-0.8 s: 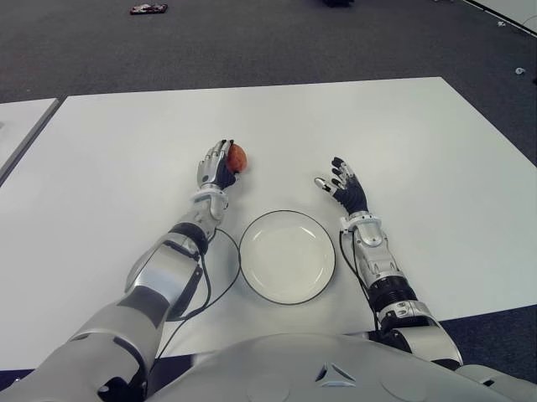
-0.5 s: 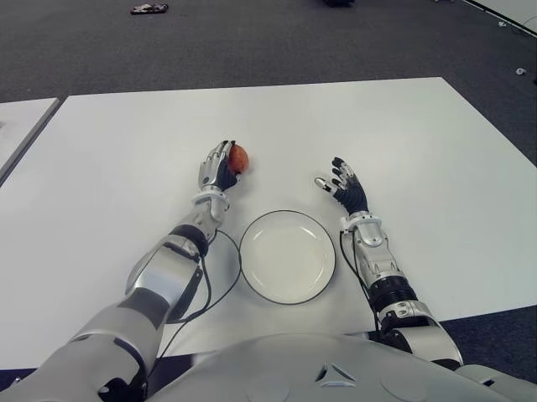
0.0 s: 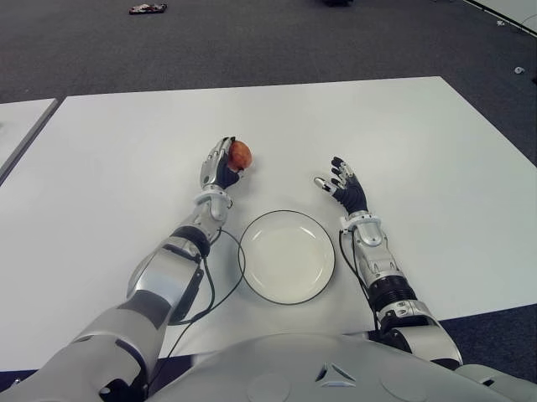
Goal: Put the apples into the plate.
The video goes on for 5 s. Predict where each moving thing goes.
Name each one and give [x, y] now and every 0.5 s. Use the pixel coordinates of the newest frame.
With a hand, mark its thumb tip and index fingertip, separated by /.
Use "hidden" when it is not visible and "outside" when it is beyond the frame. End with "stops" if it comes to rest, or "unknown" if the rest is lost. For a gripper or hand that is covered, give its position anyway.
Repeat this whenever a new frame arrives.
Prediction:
red apple: [237, 156] [232, 145] [222, 133] [220, 117] [230, 107] [263, 109] [297, 126] [324, 159] [321, 195] [320, 218] [312, 233]
left robot hand: [243, 170]/[233, 137] [238, 158]/[222, 126] [232, 146]/[210, 116] [229, 131]/[205, 100] [240, 124]/[214, 88] [268, 132]/[250, 84] [295, 154]/[293, 98] [314, 184]/[330, 133] [308, 215]/[333, 173] [305, 235]/[335, 198] [298, 247]/[330, 215]

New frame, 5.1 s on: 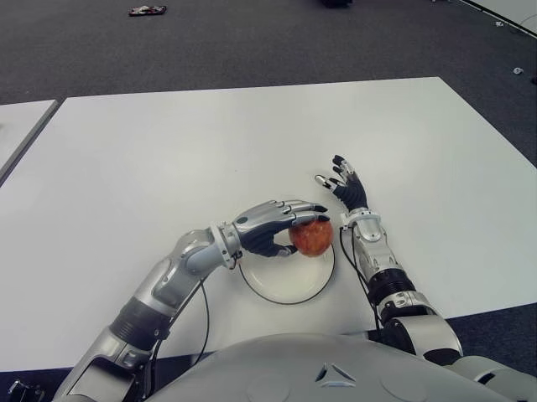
red apple: [310, 235] [304, 238] [301, 238] [296, 235] [290, 237] [286, 237] stops
left robot hand: [296, 249]/[329, 219] [289, 250]/[322, 223] [288, 250]/[320, 224] [285, 247]/[315, 224] [276, 240]/[309, 225] [264, 240]/[305, 224] [262, 228]/[303, 208] [255, 179]/[272, 127] [231, 146]/[214, 86] [201, 132]/[149, 90] [205, 161]/[156, 131]

